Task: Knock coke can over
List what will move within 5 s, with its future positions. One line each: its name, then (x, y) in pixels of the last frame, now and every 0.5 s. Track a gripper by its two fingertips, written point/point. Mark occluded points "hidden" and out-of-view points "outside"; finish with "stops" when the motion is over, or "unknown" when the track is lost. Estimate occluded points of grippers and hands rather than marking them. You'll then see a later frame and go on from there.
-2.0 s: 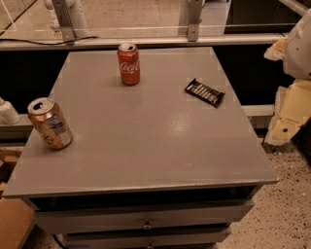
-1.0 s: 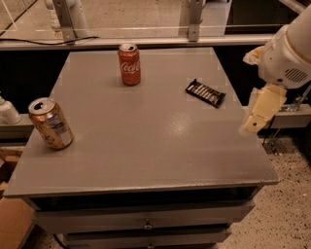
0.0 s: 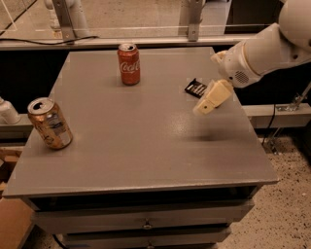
red Coca-Cola can: (129, 64) (129, 64) (129, 64) (129, 64) (129, 64) (129, 64) (129, 64) (129, 64) (127, 65) (125, 65) (132, 58)
robot gripper: (197, 112)/(213, 58) (184, 109)/(202, 57) (180, 108)/(199, 57) (167, 102)/(189, 54) (154, 93)/(181, 51) (139, 90)/(165, 51) (123, 87)/(149, 51) (117, 82)/(140, 50) (116, 77)/(133, 53) (116, 72)/(127, 55) (122, 63)/(131, 49)

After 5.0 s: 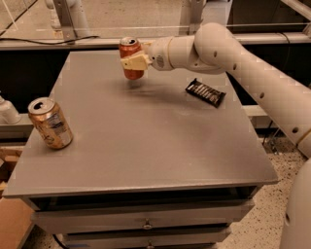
red Coca-Cola can: (132, 58) (140, 52) (146, 56) (148, 65) (149, 74) (150, 82) (150, 86) (144, 84) (138, 82) (135, 82) (138, 85)
robot gripper: (122, 63)/(131, 49) (131, 60)/(138, 45) (139, 66)/(144, 49) (143, 76)/(145, 57) (147, 85)/(147, 66) (150, 93)/(147, 73) (151, 98)/(146, 76) (155, 103)/(145, 70) (159, 108)/(144, 63) (162, 112)/(145, 58) (165, 112)/(151, 57)

